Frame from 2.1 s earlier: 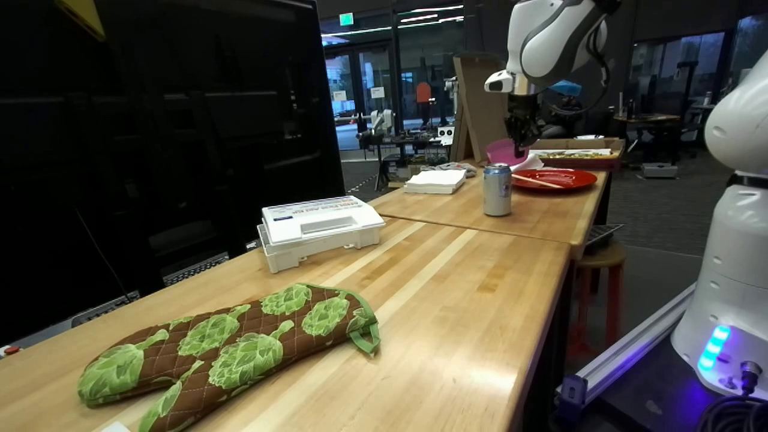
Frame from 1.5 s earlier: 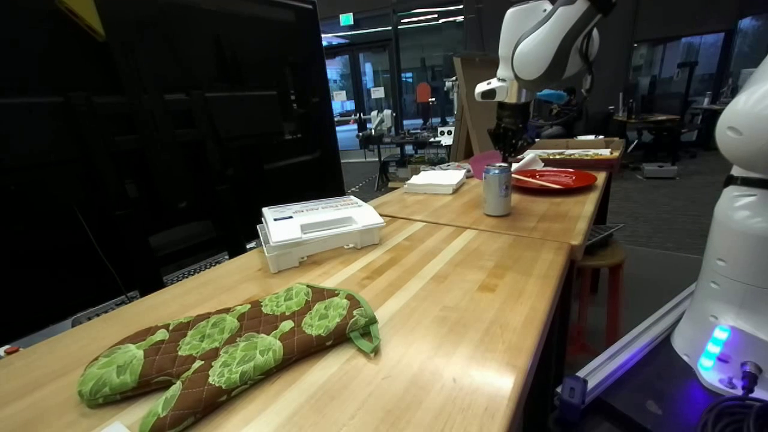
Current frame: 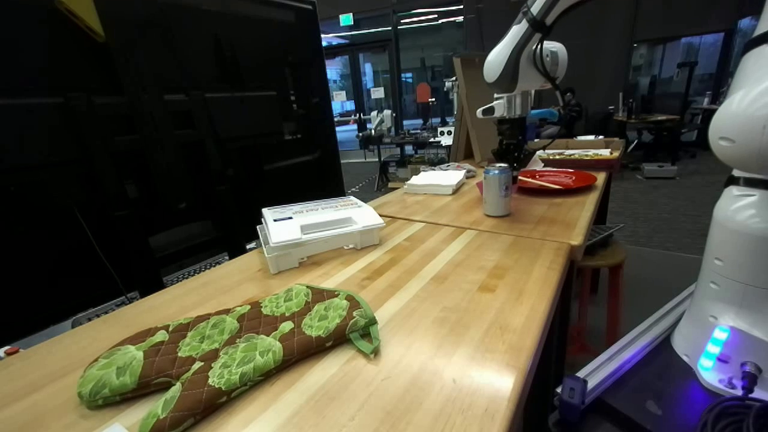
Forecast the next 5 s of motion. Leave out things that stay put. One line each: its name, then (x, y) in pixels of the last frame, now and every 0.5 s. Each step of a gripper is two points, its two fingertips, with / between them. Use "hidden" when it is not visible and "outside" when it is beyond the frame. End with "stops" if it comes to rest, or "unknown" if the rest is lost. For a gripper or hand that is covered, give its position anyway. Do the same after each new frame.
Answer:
gripper: (512, 184)/(514, 184) (507, 181)/(520, 183) (504, 157)/(529, 161) (518, 144)/(537, 146) (514, 148)/(531, 149) (503, 144)/(510, 145) (508, 145)/(503, 146) (533, 147)/(522, 150) (551, 150)/(544, 153) stops

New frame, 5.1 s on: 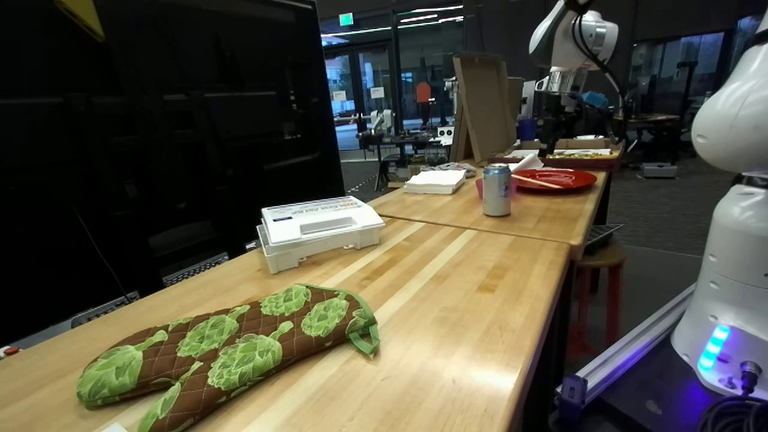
gripper: (549, 155)/(542, 158) (540, 162)/(531, 165) (535, 167)/(524, 171) (539, 174)/(528, 178) (541, 178)/(532, 182) (540, 178)/(532, 183) (538, 177)/(531, 183) (535, 177)/(528, 183) stops

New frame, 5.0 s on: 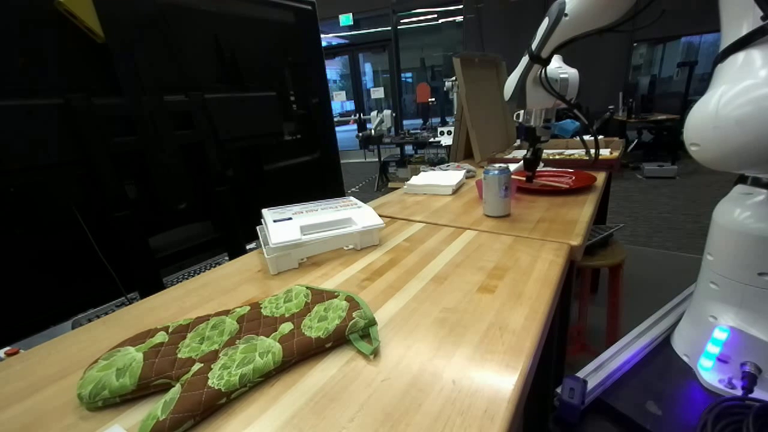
wooden chopstick: (536, 181) (539, 177) (552, 162) (554, 153) (548, 148) (535, 145) (515, 144) (501, 147) (494, 156) (495, 164) (500, 173)
gripper: (531, 181)/(530, 182) (533, 178)/(532, 179) (549, 161)/(548, 163) (561, 151)/(561, 153) (555, 148)/(555, 150) (536, 146)/(537, 148) (516, 145)/(517, 146) (502, 148)/(502, 150) (494, 157)/(495, 159) (495, 165)/(495, 167) (502, 173)/(502, 174)

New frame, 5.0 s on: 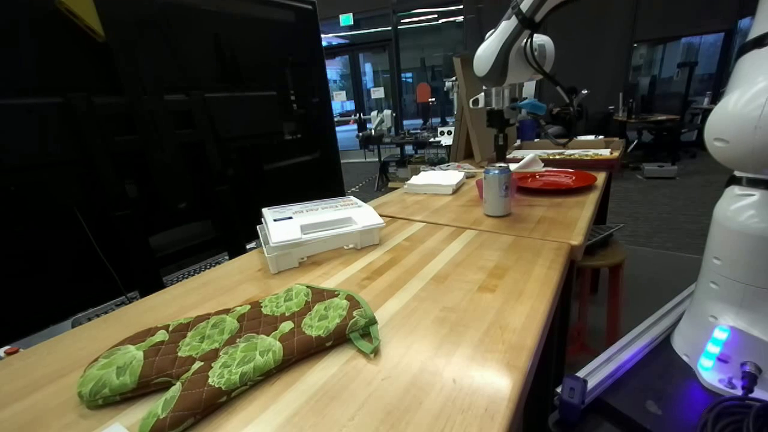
gripper: (502, 173)/(502, 174) (504, 177)/(505, 179) (505, 179)/(505, 182) (506, 174)/(506, 180) (514, 156)/(515, 159) (537, 145)/(534, 145) (544, 146)/(536, 145) (530, 147)/(516, 147) (535, 146)/(517, 146) (542, 149)/(524, 149) (541, 151)/(522, 151)

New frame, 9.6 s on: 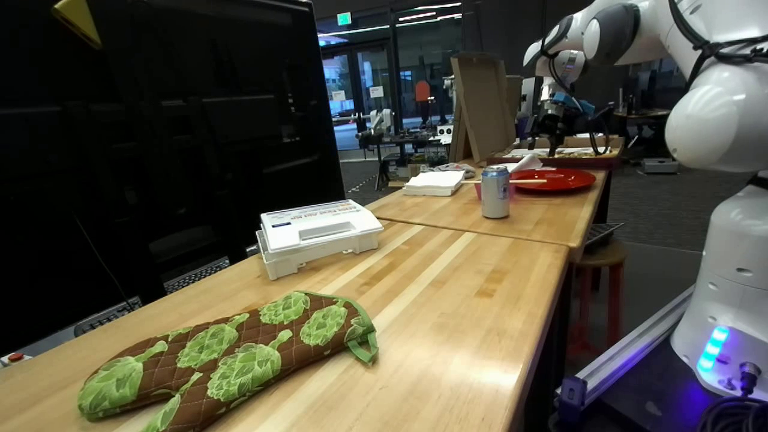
gripper: (552, 155)/(533, 149) (551, 147)/(535, 148) (556, 150)/(542, 154) (555, 151)/(542, 156) (553, 146)/(543, 154) (553, 143)/(551, 152) (552, 134)/(561, 141) (539, 139)/(554, 143) (530, 144)/(548, 147) (525, 152)/(540, 158) (525, 159)/(534, 164)

